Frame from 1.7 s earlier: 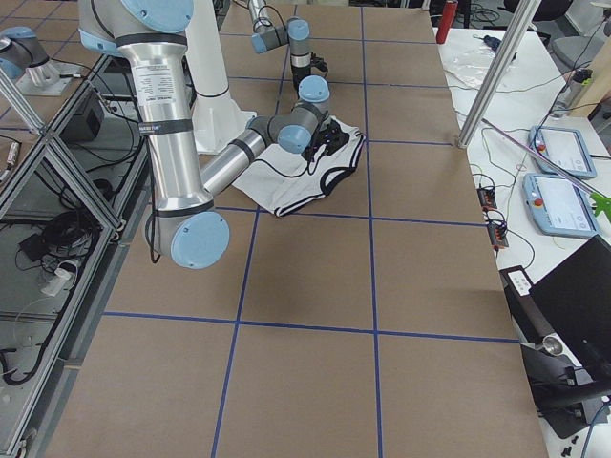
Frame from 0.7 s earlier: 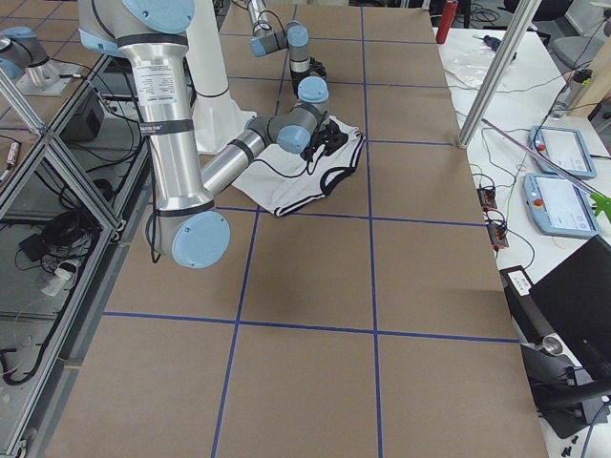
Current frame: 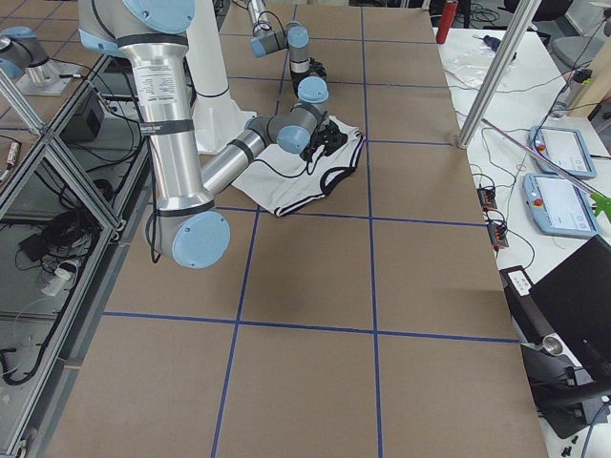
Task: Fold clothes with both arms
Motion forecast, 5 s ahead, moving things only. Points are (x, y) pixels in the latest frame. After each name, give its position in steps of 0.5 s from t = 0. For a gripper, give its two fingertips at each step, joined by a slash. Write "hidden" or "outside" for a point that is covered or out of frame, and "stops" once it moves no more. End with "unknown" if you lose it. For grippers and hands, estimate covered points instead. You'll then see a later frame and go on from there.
light grey shirt with black trim: (297, 159) (311, 153) (325, 147) (338, 141) (342, 140) (346, 140) stops
robot's left gripper: (302, 108)/(305, 111) (305, 106)/(305, 106) (331, 91)/(331, 91) (376, 96)/(376, 96) (402, 104)/(402, 104) (404, 101)/(407, 103) (380, 83)/(385, 86) (373, 78)/(377, 82) stops
robot's right gripper: (330, 146)/(311, 161) (330, 146)/(311, 161) (331, 147)/(312, 161) (332, 145)/(313, 160) (341, 136)/(322, 152) (342, 125)/(325, 141) (324, 122)/(313, 138) (307, 127)/(304, 141) (302, 136)/(302, 149) (295, 144)/(295, 155) (286, 154)/(287, 164)

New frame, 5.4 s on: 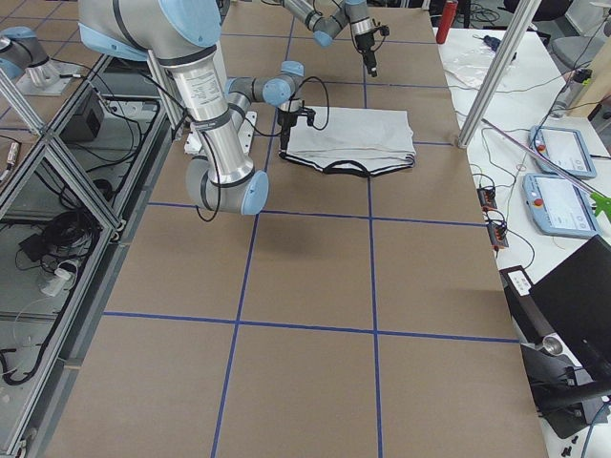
robot's left gripper: (371, 74)/(375, 77) (371, 74)/(374, 77) (371, 74)/(375, 76) (371, 71)/(374, 74) (370, 69)/(373, 72) (369, 68)/(373, 71) (369, 67)/(372, 70) (368, 67)/(372, 69) (340, 75)/(346, 75) (305, 88)/(313, 90) (287, 101)/(296, 105)
robot's right gripper: (285, 146)/(283, 157) (294, 139)/(283, 151) (299, 142)/(284, 151) (297, 144)/(282, 152) (295, 147)/(279, 156) (289, 147)/(271, 156) (288, 149)/(275, 156) (284, 150)/(283, 151) (282, 147)/(281, 147) stops

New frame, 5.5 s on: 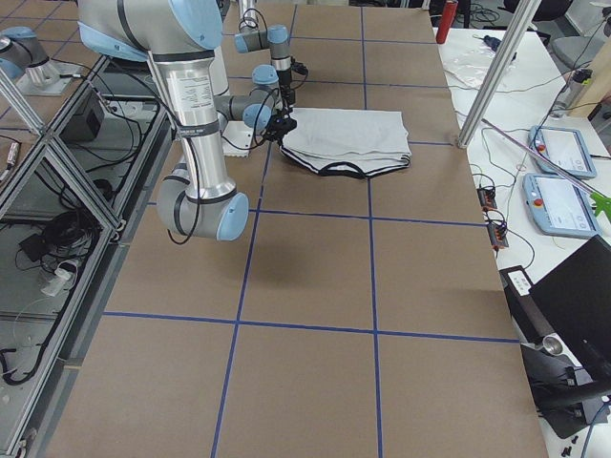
light grey shirt with black trim: (346, 140) (345, 140) (338, 139) (327, 137) (332, 138) (341, 139) (347, 139) (352, 139) stops
robot's left gripper: (284, 109)/(291, 113) (287, 111)/(290, 113) (285, 108)/(285, 109) (276, 95)/(276, 95) (292, 81)/(293, 81) (324, 84)/(324, 84) (351, 90)/(352, 90) (370, 94)/(371, 95) (389, 78)/(394, 84) (393, 58)/(394, 65) (390, 26)/(385, 33)
robot's right gripper: (281, 144)/(280, 144) (281, 143)/(280, 144) (280, 143)/(279, 144) (264, 138)/(263, 138) (294, 125)/(292, 125) (335, 125)/(334, 125) (357, 129)/(356, 129) (378, 137)/(374, 140) (420, 135)/(407, 149) (432, 163)/(422, 183) (424, 213)/(421, 238)

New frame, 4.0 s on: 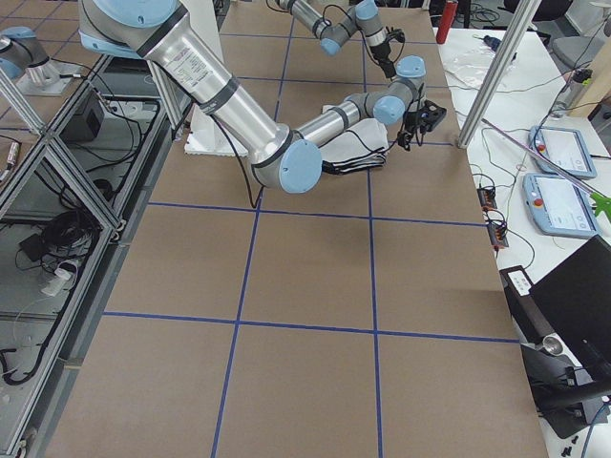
robot's left gripper: (389, 78)/(394, 84) (393, 57)/(394, 65) (390, 25)/(385, 33) outside/(377, 2) outside outside stops
robot's right gripper: (421, 136)/(408, 150) (432, 164)/(422, 184) (424, 214)/(421, 239) (410, 263)/(412, 293) (374, 281)/(377, 313) (358, 267)/(361, 297) (358, 259)/(361, 289) (357, 255)/(361, 285) (356, 254)/(360, 284) stops

